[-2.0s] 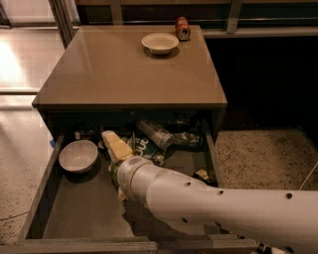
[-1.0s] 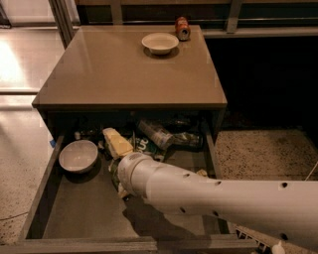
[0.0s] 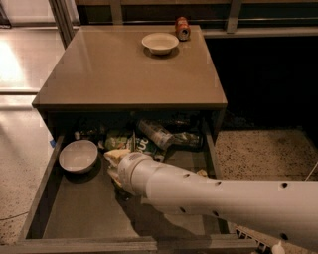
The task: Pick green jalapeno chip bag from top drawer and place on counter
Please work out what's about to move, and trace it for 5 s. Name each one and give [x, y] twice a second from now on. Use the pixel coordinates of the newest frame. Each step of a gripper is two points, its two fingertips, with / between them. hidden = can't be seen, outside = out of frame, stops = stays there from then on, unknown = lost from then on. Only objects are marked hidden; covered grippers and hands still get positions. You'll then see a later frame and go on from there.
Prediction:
robot gripper: [105, 155]/[109, 171] [105, 159]/[107, 166] [105, 159]/[107, 166] [102, 150]/[111, 179] [103, 137]/[118, 191] [106, 131]/[123, 197] [106, 132]/[123, 198] [105, 133]/[121, 198] [108, 134]/[124, 198] [112, 137]/[126, 196] [115, 141]/[127, 190]

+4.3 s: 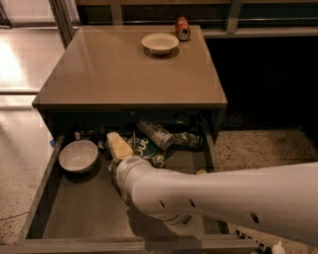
green jalapeno chip bag: [133, 166] [133, 165] [132, 165] [131, 164] [129, 164] [124, 165] [112, 168] [100, 171] [110, 171] [117, 169] [129, 159]
robot gripper: [111, 135]/[125, 198] [114, 140]/[127, 192] [118, 144]/[128, 187] [120, 151]/[127, 177] [120, 157]/[124, 169] [117, 161]/[120, 168] [106, 163]/[109, 172] [94, 166]/[98, 176] [109, 165]/[112, 176] [115, 164]/[118, 174] [126, 154]/[129, 164]

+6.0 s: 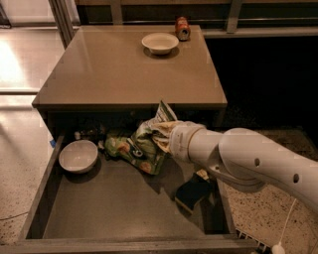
green jalapeno chip bag: [156, 132] [159, 123] [166, 106] [166, 106] [169, 106] [178, 104] [182, 102] [189, 91] [195, 80] [196, 71] [191, 66]
robot gripper: [151, 126]/[154, 136] [154, 118]/[157, 127] [160, 100]/[162, 110] [160, 100]/[162, 110] [168, 98]/[170, 108] [179, 96]/[180, 106] [182, 94]/[183, 104] [189, 84]/[188, 95] [193, 74]/[193, 85] [194, 66]/[193, 77] [189, 62]/[188, 73]

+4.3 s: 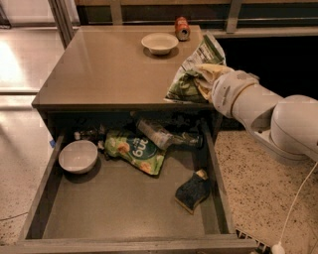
green jalapeno chip bag: [198, 73] [193, 68] [179, 57] [164, 47] [156, 44] [148, 29] [145, 22] [146, 25] [150, 33] [154, 38] [154, 38]
robot gripper: [196, 68]/[195, 79] [191, 63]/[190, 74] [177, 52]/[177, 63] [163, 42]/[163, 52] [154, 38]/[154, 49] [146, 24]/[146, 35] [142, 16]/[143, 27] [143, 20]/[144, 31] [147, 30]/[150, 41] [151, 37]/[154, 48] [151, 36]/[154, 48]

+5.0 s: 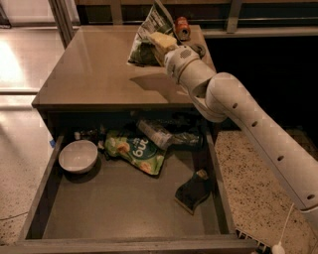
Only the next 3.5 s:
green jalapeno chip bag: [154, 38] [155, 46] [155, 53] [155, 58] [154, 63] [153, 67] [152, 70] [152, 70]
robot gripper: [151, 36]/[154, 48] [151, 44]/[154, 55] [151, 51]/[155, 62] [152, 56]/[155, 67] [152, 61]/[154, 71] [151, 65]/[153, 76] [151, 70]/[153, 80] [151, 70]/[153, 80]

